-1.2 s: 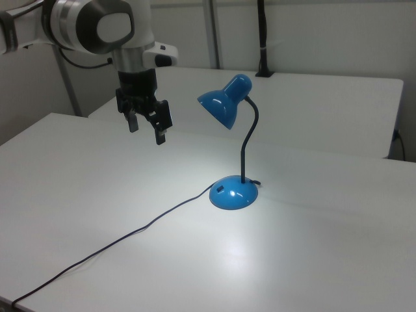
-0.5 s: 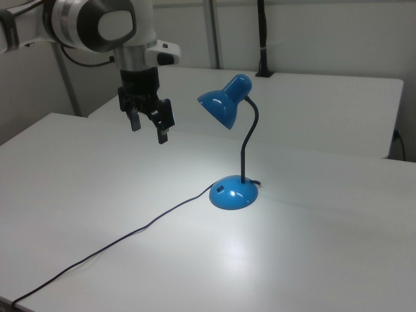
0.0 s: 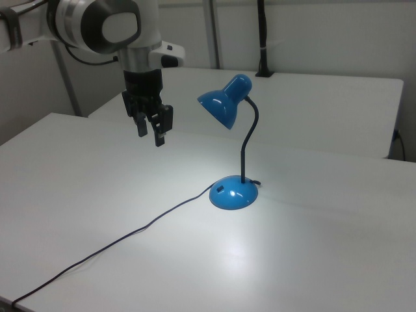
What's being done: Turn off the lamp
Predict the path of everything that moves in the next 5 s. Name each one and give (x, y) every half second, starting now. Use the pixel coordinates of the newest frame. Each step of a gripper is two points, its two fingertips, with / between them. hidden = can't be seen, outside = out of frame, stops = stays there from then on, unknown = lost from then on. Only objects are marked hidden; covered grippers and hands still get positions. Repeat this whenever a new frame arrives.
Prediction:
gripper: (161, 144)/(144, 135) (157, 147)/(157, 146) (171, 171)/(171, 171) (183, 189)/(183, 189) (198, 192)/(198, 192) (216, 183)/(216, 182) (220, 185)/(220, 185) (219, 189)/(219, 189) (218, 191)/(217, 191) (216, 193)/(216, 193) (208, 186)/(208, 186)

